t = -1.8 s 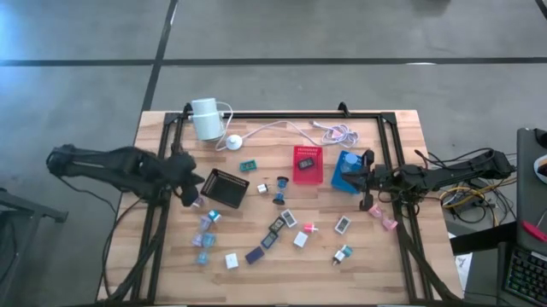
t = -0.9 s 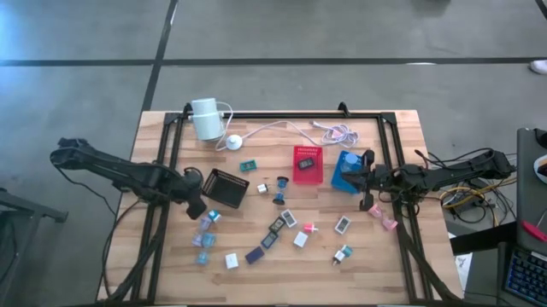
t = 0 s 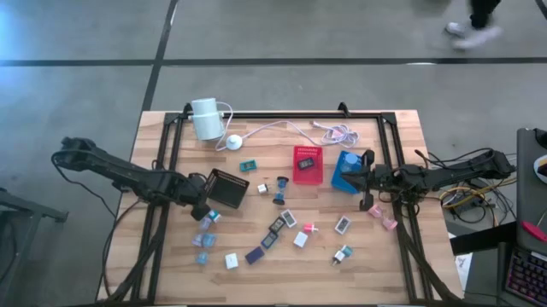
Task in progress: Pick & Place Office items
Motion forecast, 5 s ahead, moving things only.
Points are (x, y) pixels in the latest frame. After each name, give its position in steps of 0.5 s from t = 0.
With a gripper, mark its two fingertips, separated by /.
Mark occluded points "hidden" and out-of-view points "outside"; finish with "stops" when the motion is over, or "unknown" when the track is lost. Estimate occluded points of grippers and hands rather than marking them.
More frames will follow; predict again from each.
purple and white charger plug: hidden hidden hidden (203, 175) (195, 165) (193, 160) (199, 163) (205, 167) (210, 168) (213, 169) hidden
robot's left gripper: (192, 194)/(203, 207) (196, 198)/(201, 204) (195, 197)/(198, 203) (206, 182)/(207, 190) (194, 151)/(196, 160) (209, 168)/(208, 177) (213, 171)/(213, 180) (215, 175)/(215, 183) (205, 152)/(208, 159) (217, 171)/(219, 178) (220, 177)/(223, 183)

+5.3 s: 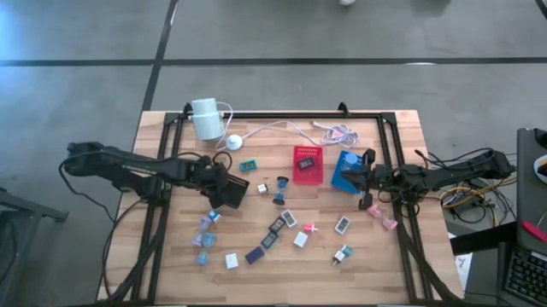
robot's left gripper: (222, 180)/(225, 186) (221, 180)/(224, 185) (220, 178)/(224, 187) (228, 168)/(231, 179) (241, 162)/(241, 168) (237, 165)/(237, 165) (236, 167)/(236, 167) (242, 166)/(242, 167) (268, 179)/(268, 183) (286, 193)/(287, 205) (284, 199)/(284, 206)

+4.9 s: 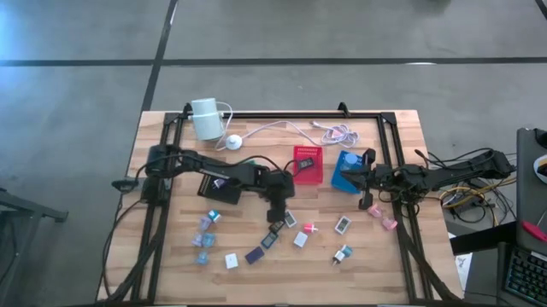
blue hourglass with black caps: hidden hidden hidden (280, 190) (279, 189) (278, 189) (263, 184) (239, 176) (239, 184) (255, 196) (271, 199)
robot's left gripper: (286, 199)/(286, 206) (275, 193)/(276, 200) (276, 181)/(278, 192) (268, 176)/(273, 193) (269, 179)/(272, 190) (268, 177)/(270, 186) (265, 172)/(267, 182) (239, 169)/(239, 180) (239, 181)/(238, 191) (256, 191)/(253, 202) (271, 194)/(267, 203)
robot's right gripper: (340, 174)/(340, 173) (340, 174)/(340, 173) (340, 174)/(340, 173) (340, 174)/(340, 173) (340, 174)/(340, 173) (340, 174)/(340, 173) (339, 174)/(340, 173) (339, 184)/(339, 183) (329, 192)/(328, 185) (298, 208)/(294, 189) (290, 209)/(286, 188)

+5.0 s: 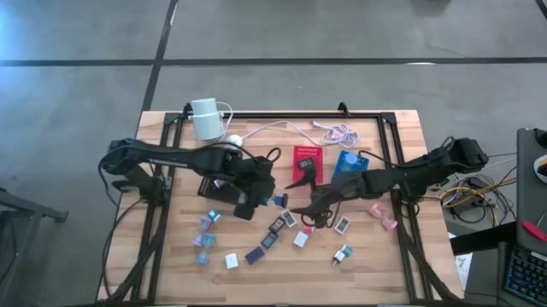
blue hourglass with black caps: (271, 199) (276, 194) (276, 194) (276, 194) (276, 194) (276, 194) (276, 193) (276, 193) (288, 188) (333, 181) (349, 170)
robot's left gripper: (271, 194)/(267, 203) (276, 188)/(272, 198) (276, 188)/(273, 197) (276, 188)/(273, 197) (276, 187)/(273, 197) (276, 188)/(273, 198) (272, 185)/(268, 200) (238, 185)/(234, 198) (228, 172)/(228, 173) stops
robot's right gripper: (290, 209)/(286, 188) (288, 210)/(285, 189) (288, 205)/(286, 185) (289, 203)/(287, 183) (288, 200)/(287, 185) (288, 199)/(287, 187) (288, 199)/(287, 187) (288, 200)/(287, 188) (298, 197)/(297, 183) (352, 190)/(348, 175) (365, 177)/(362, 164)

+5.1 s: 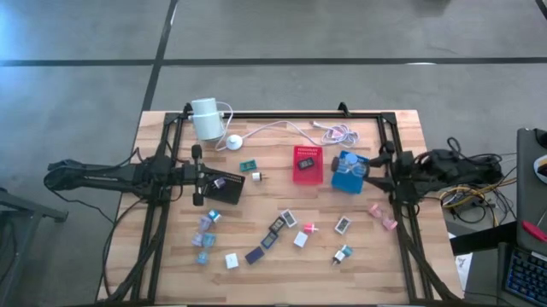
blue hourglass with black caps: (350, 167) (344, 177) (348, 161) (353, 155) (343, 168) (336, 172) (335, 174) (335, 173) hidden hidden (341, 175)
robot's right gripper: (363, 179)/(361, 167) (355, 186)/(353, 175) (356, 170)/(356, 159) (364, 157)/(370, 147) (350, 177)/(353, 166) (347, 178)/(348, 167) (346, 183)/(347, 173) (343, 186)/(344, 176) (339, 184)/(340, 170) (341, 182)/(343, 168) (336, 158)/(338, 144)

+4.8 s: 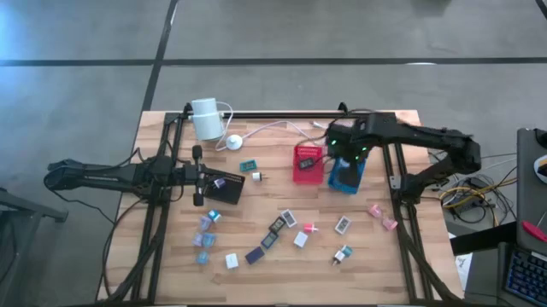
robot's left gripper: (226, 174)/(226, 175) (226, 174)/(226, 175) (226, 174)/(226, 175) (226, 174)/(226, 175) (227, 174)/(227, 175) (227, 173)/(227, 174) (230, 169)/(230, 169) (272, 181)/(272, 182) (281, 205)/(282, 210) (277, 214)/(281, 232) (275, 214)/(279, 234)
robot's right gripper: (344, 174)/(346, 160) (359, 144)/(360, 131) (363, 160)/(363, 156) (359, 164)/(359, 163) (352, 176)/(352, 174) (351, 177)/(350, 175) stops

